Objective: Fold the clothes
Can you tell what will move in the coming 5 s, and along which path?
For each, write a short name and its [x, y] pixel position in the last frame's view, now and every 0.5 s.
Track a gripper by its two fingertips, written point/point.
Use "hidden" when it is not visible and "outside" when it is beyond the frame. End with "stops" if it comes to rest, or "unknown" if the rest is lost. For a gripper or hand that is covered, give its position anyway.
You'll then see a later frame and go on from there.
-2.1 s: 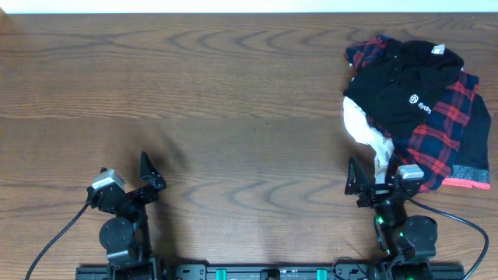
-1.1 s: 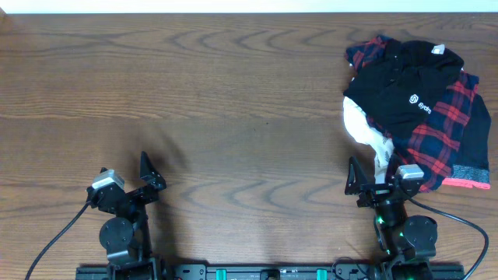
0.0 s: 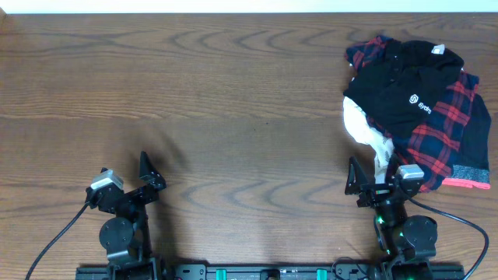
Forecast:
black polo shirt with white logo: [405, 84] [405, 84] [405, 84] [405, 84] [405, 84] [404, 84] [388, 64] [363, 45] [339, 37] [315, 80] [317, 84]
robot's left gripper: [107, 168]/[143, 153] [99, 152]/[137, 136] [101, 124]/[141, 108] stops
robot's right gripper: [352, 157]/[390, 155] [367, 141]/[409, 142] [373, 96]/[420, 101] [383, 67]/[427, 76] [377, 85]/[409, 93] [388, 98]/[388, 98] [379, 31]/[379, 31] [300, 53]/[300, 53] [337, 8]/[337, 8] [322, 28]/[322, 28] [333, 23]/[333, 23]

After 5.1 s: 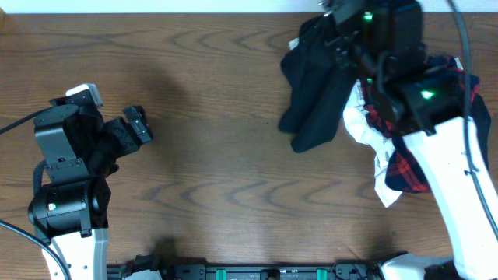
black polo shirt with white logo: [319, 82] [316, 82] [280, 105] stops
robot's right gripper: [346, 18]/[346, 18] [300, 38]/[303, 35] [276, 64]/[309, 34] [286, 71]/[304, 58] [259, 77]/[273, 67] [239, 71]/[252, 62] [239, 74]/[251, 65] [245, 73]/[245, 73] [244, 17]/[244, 17] [233, 71]/[254, 54] [238, 73]/[254, 60]

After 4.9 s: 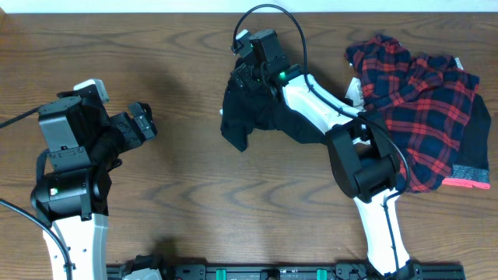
black polo shirt with white logo: [280, 105] [280, 104] [268, 94] [247, 87] [243, 97] stops
robot's left gripper: [107, 121]/[147, 107] [107, 121]/[147, 107] [107, 121]/[147, 107] [107, 121]/[147, 107] [105, 114]/[145, 100] [139, 98]/[172, 90] [167, 66]/[199, 64] [178, 63]/[209, 62] [188, 64]/[215, 64] [192, 71]/[222, 71] [185, 83]/[217, 84]
robot's right gripper: [236, 73]/[257, 57] [243, 70]/[243, 70] [224, 32]/[224, 32] [178, 58]/[189, 39] [223, 61]/[252, 32] [281, 68]/[322, 50] [292, 80]/[332, 66] [294, 90]/[331, 84] [301, 97]/[338, 100] [307, 97]/[343, 104] [306, 100]/[341, 107]

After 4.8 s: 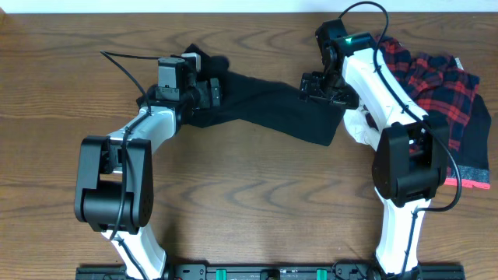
robot's left gripper: [189, 87]/[220, 86] [183, 75]/[215, 78] [190, 79]/[221, 85] [198, 78]/[211, 81] [190, 58]/[214, 63] [186, 50]/[218, 56] [188, 58]/[219, 64] [188, 61]/[220, 68] [190, 73]/[221, 79] [190, 74]/[221, 80] [198, 71]/[213, 73]
robot's right gripper: [306, 100]/[341, 106] [305, 100]/[339, 108] [302, 109]/[334, 118] [309, 112]/[322, 116] [309, 106]/[330, 111] [310, 103]/[331, 109] [317, 96]/[333, 101] [315, 98]/[335, 104] [315, 100]/[334, 106] [312, 101]/[329, 106] [319, 104]/[321, 105]

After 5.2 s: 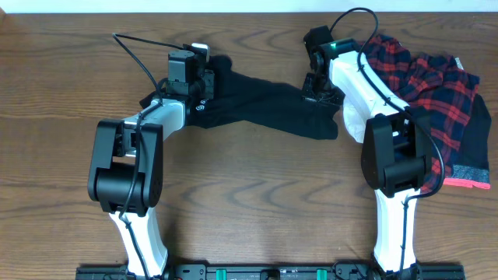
black polo shirt with white logo: [243, 98] [242, 93] [240, 86] [255, 93] [258, 94] [258, 94] [258, 94] [259, 94] [259, 95] [259, 94] [253, 83]
robot's left gripper: [201, 71]/[210, 72] [200, 51]/[201, 52] [186, 48]/[187, 48] [156, 36]/[157, 36] [169, 55]/[187, 56] [198, 70]/[232, 72] [201, 80]/[233, 79] [204, 83]/[236, 83] [206, 85]/[237, 85] [220, 85]/[221, 85] [212, 63]/[213, 63]
robot's right gripper: [319, 103]/[319, 103] [318, 97]/[318, 97] [322, 75]/[322, 75] [331, 54]/[331, 54] [331, 57]/[331, 57] stops

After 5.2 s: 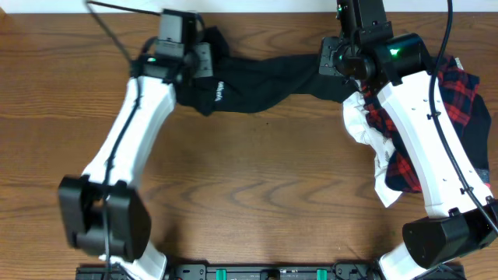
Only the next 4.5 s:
black polo shirt with white logo: [251, 79] [246, 107] [250, 110] [250, 110] [250, 110] [250, 110] [250, 109] [249, 103] [242, 90] [229, 81]
robot's left gripper: [194, 55]/[194, 55] [153, 57]/[165, 56] [160, 59]/[180, 57] [196, 75]/[213, 74] [200, 81]/[216, 80] [201, 85]/[217, 84] [209, 90]/[210, 90] [201, 64]/[202, 64] [167, 52]/[168, 52] [110, 35]/[111, 35]

